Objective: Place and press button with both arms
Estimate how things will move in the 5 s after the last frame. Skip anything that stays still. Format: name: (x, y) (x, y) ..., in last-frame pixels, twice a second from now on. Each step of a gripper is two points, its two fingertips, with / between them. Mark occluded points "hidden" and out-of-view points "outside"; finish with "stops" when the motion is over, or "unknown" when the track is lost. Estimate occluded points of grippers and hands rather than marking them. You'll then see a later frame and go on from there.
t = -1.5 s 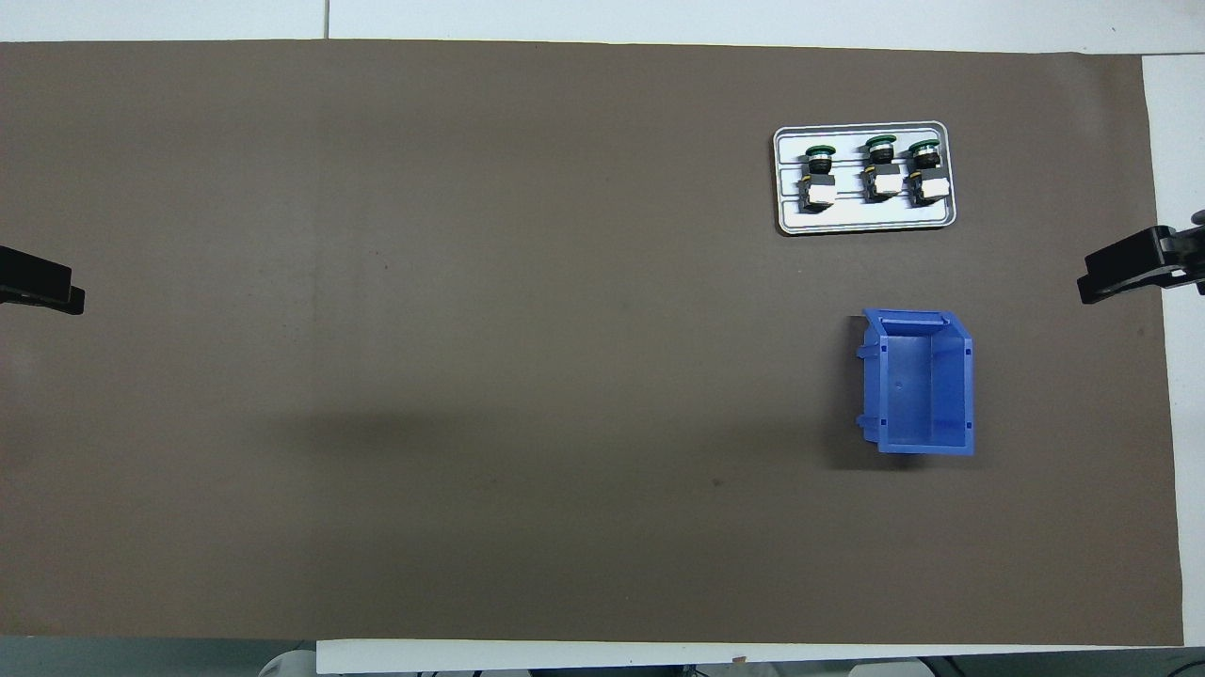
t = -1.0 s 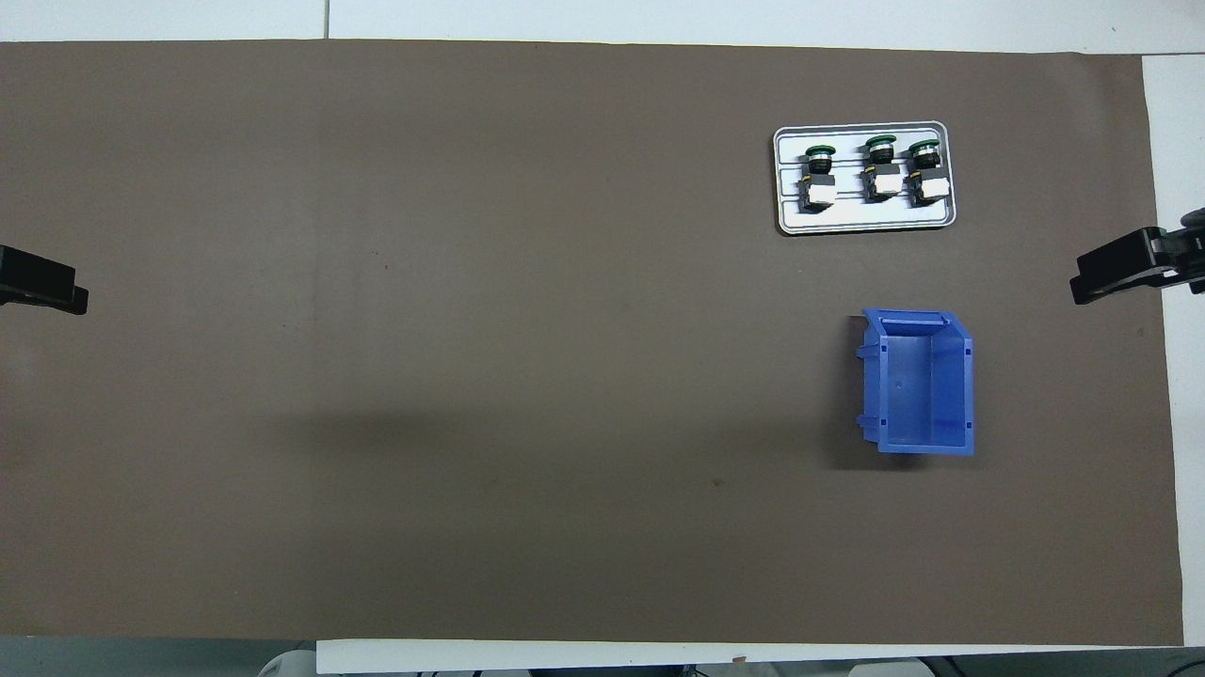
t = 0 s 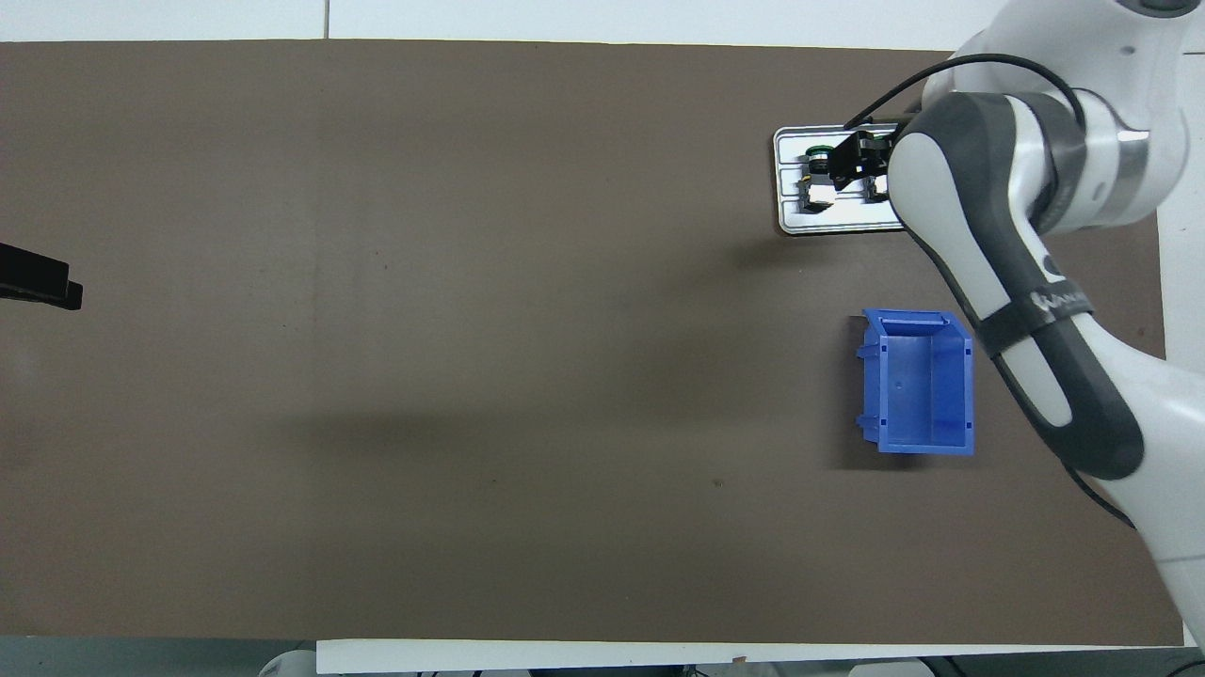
robot's right gripper: (911, 179)/(836, 183) (853, 168)/(789, 170) (850, 175)/(789, 177) (840, 187)/(799, 189) (841, 189)/(813, 190) (806, 221)/(773, 220) (679, 307)/(647, 296) (594, 343)/(575, 319) (598, 329)/(592, 300) (597, 341)/(595, 313) (592, 354)/(581, 291)

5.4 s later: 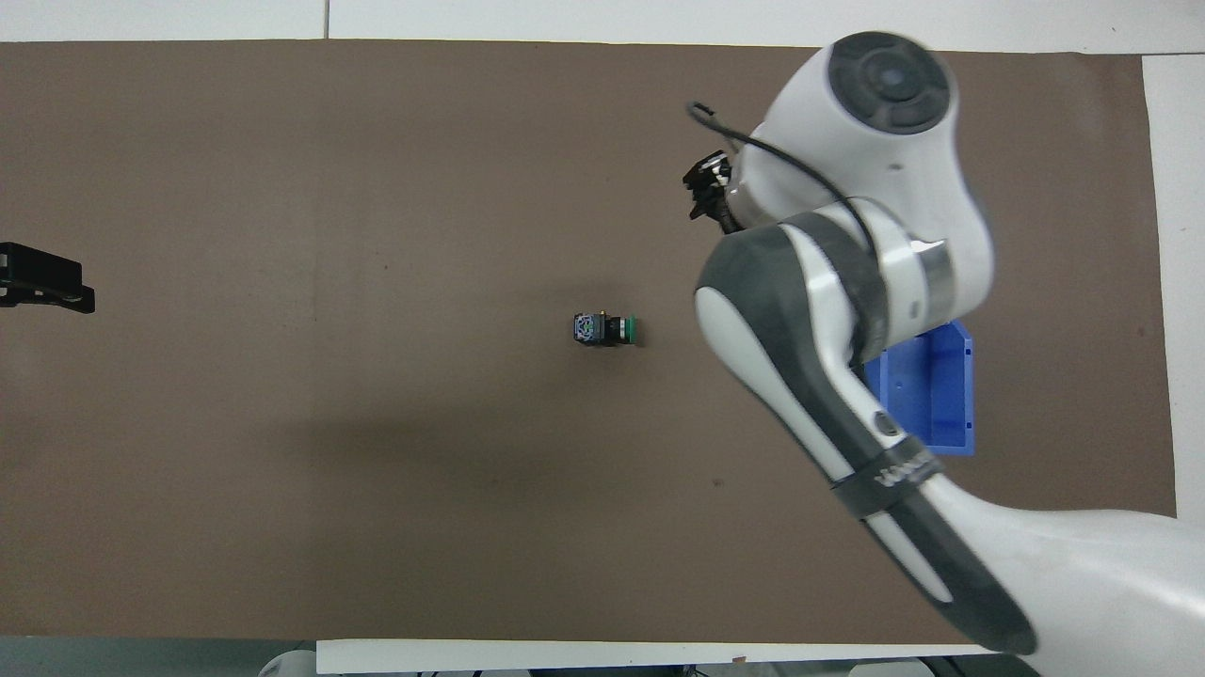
robot's left gripper: (81, 300)/outside (211, 295)/(112, 327) (293, 281)/(209, 331) (403, 276)/(347, 341) (473, 262)/(447, 334) (548, 263)/(536, 332) (590, 277)/(585, 345) (604, 282)/(604, 346) (607, 290)/(607, 350) (607, 302)/(607, 349) (608, 310)/(608, 338)
robot's right gripper: (746, 283)/(702, 217) (1027, 276)/(939, 232) (1118, 297)/(1010, 291) (1150, 286)/(1044, 286) (1175, 292)/(1071, 294) stops

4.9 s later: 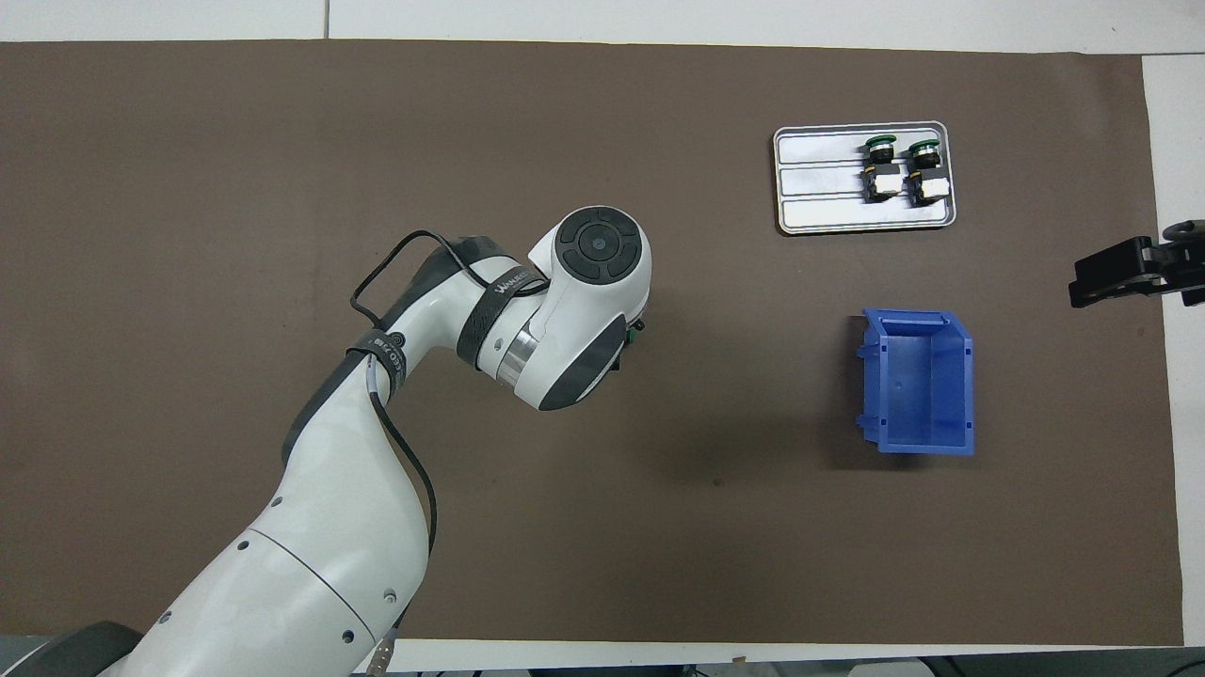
green-capped push button: hidden hidden hidden hidden (535, 296) (551, 305) (563, 316) (550, 319) (562, 323) (571, 332) (577, 337)
robot's left gripper: (608, 312)/(608, 339) (609, 305)/(609, 333) (569, 264)/(569, 293) (536, 272)/(535, 302) (531, 271)/(532, 302) (549, 265)/(552, 297) (562, 294)/(564, 326) (549, 299)/(551, 330) (564, 301)/(567, 332) (570, 311)/(573, 341) (576, 313)/(579, 343)

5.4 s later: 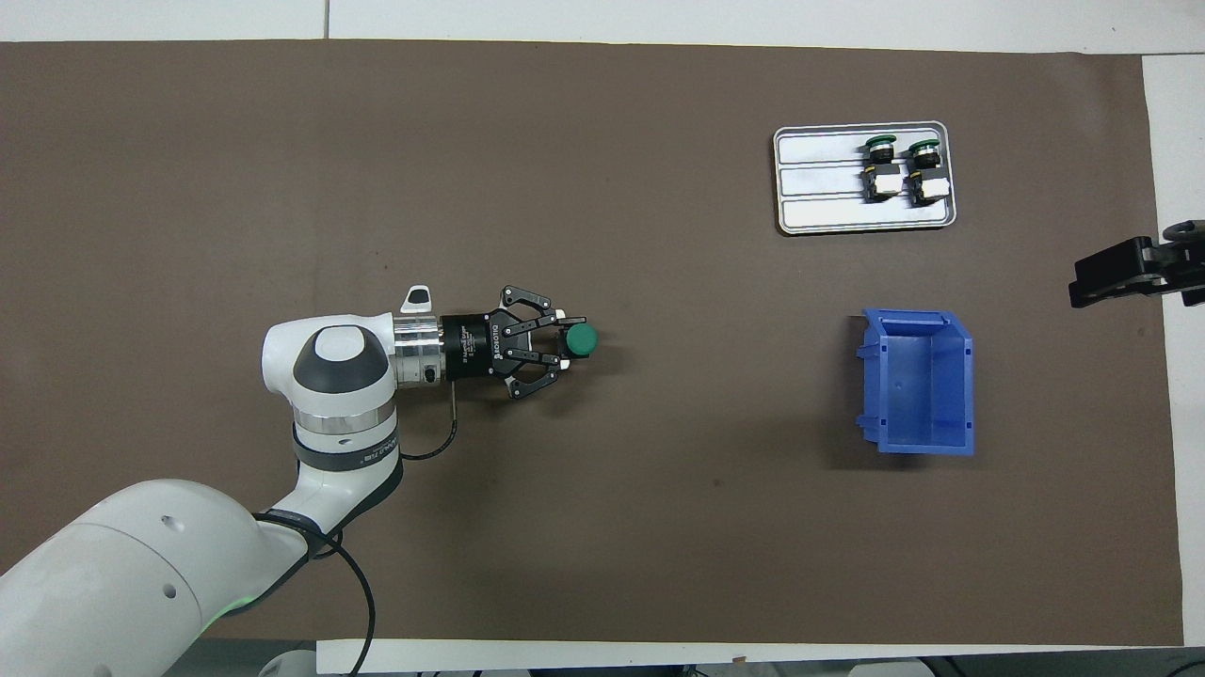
robot's left gripper: (580, 318)/(583, 348) (578, 320)/(581, 350) (577, 320)/(580, 349) (570, 309)/(575, 349) (564, 299)/(573, 364) (557, 295)/(568, 362) (550, 302)/(560, 369) (496, 298)/(502, 366) (453, 287)/(443, 357) (441, 270)/(413, 336) (432, 265)/(385, 323)

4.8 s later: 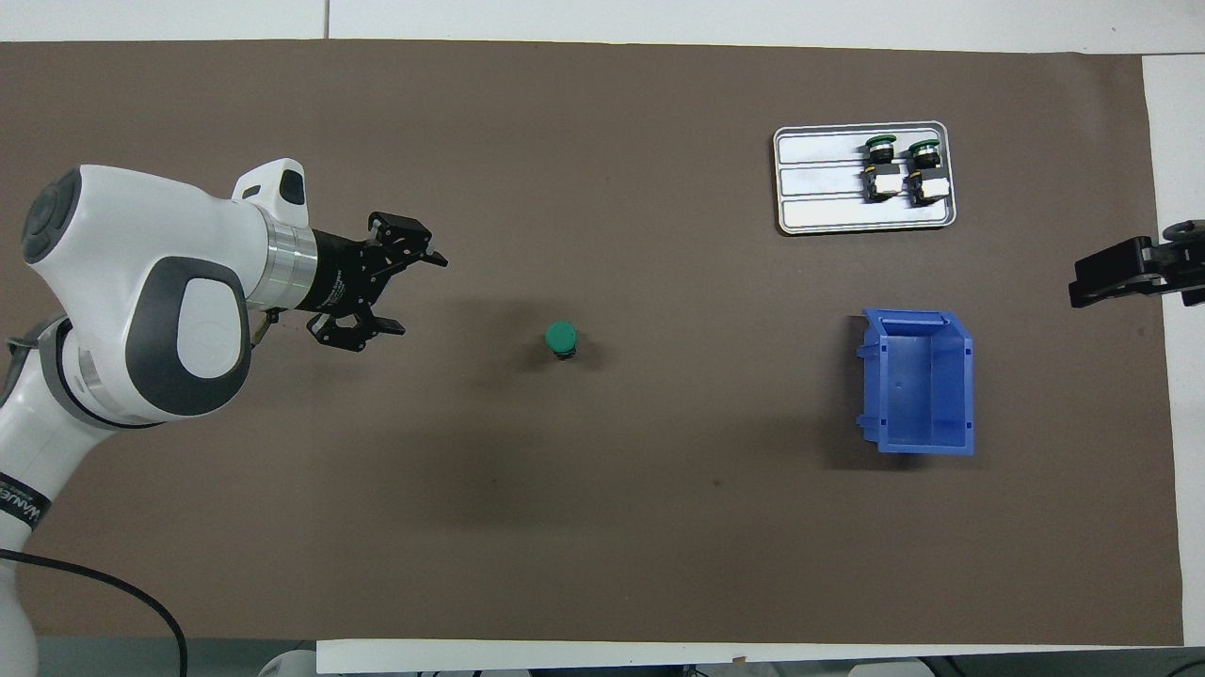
robot's left gripper: (437, 260)/(398, 322) (449, 271)/(392, 321) (478, 282)/(432, 315) (518, 305)/(503, 313) (538, 312)/(531, 315) (553, 318)/(552, 319) (551, 324)/(550, 324) (551, 324)/(551, 324) (552, 325)/(551, 326) (556, 330)/(555, 331) (547, 324)/(546, 324)

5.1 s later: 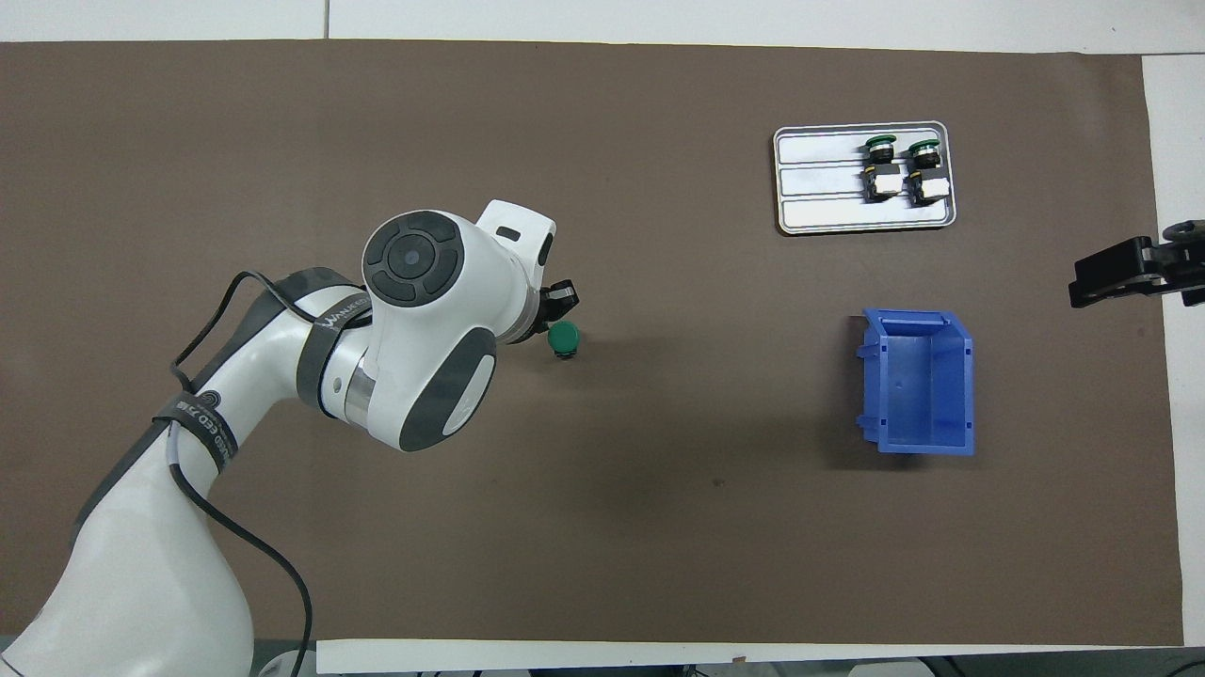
robot's left gripper: (543, 322)/(541, 322) (525, 298)/(506, 307) (467, 264)/(399, 297) (315, 267)/(235, 288) (172, 297)/(77, 313) (106, 306)/(2, 314) (84, 305)/outside (73, 305)/outside stops
robot's right gripper: (1184, 293)/(1078, 295) (1184, 293)/(1078, 295) (1184, 293)/(1078, 295) (1184, 293)/(1078, 295) (1184, 293)/(1078, 295) (1184, 293)/(1078, 295) (1132, 284)/(1032, 288) (676, 281)/(587, 271) (585, 314)/(512, 308) (606, 329)/(537, 331) (593, 345)/(527, 350)

